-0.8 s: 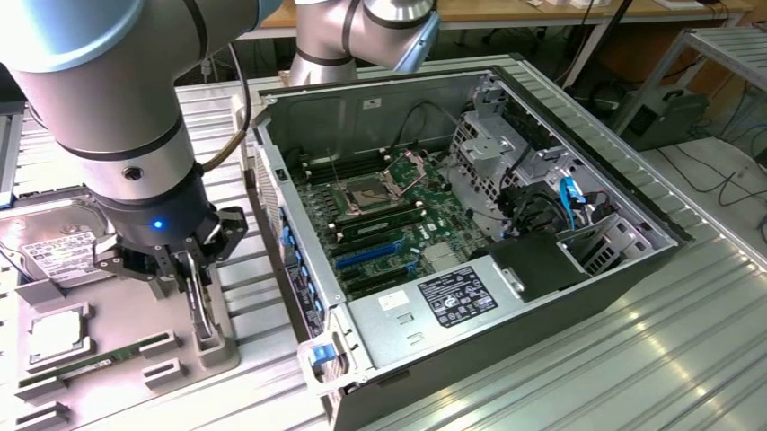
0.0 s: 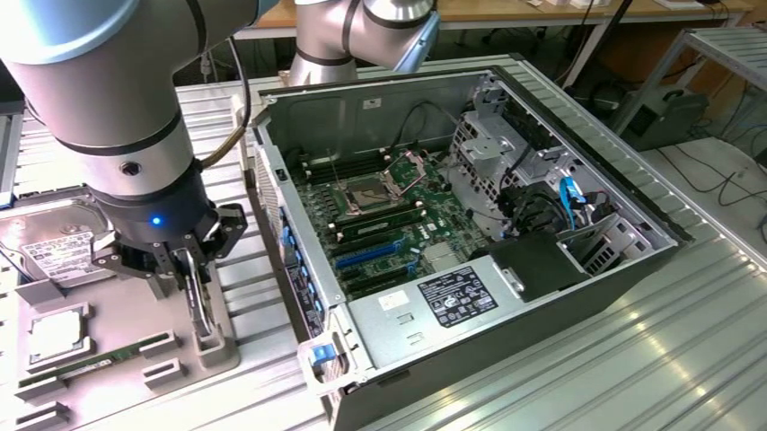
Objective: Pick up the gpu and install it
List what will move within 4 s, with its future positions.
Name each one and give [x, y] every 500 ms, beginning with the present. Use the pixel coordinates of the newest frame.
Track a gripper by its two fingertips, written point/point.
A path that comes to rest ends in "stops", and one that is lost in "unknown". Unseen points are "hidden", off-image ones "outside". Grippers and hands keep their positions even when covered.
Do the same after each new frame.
graphics card: [195, 289] [194, 287] [194, 285] [193, 283] [192, 281] [189, 278] [188, 275] [187, 271] [185, 267]
gripper: [204, 277]/[187, 281] [204, 276]/[187, 281] [203, 274]/[186, 279] [202, 271]/[185, 276] [201, 268]/[184, 273] [200, 265]/[182, 270] [199, 262]/[181, 267] [198, 258]/[179, 263] [196, 255]/[178, 260]

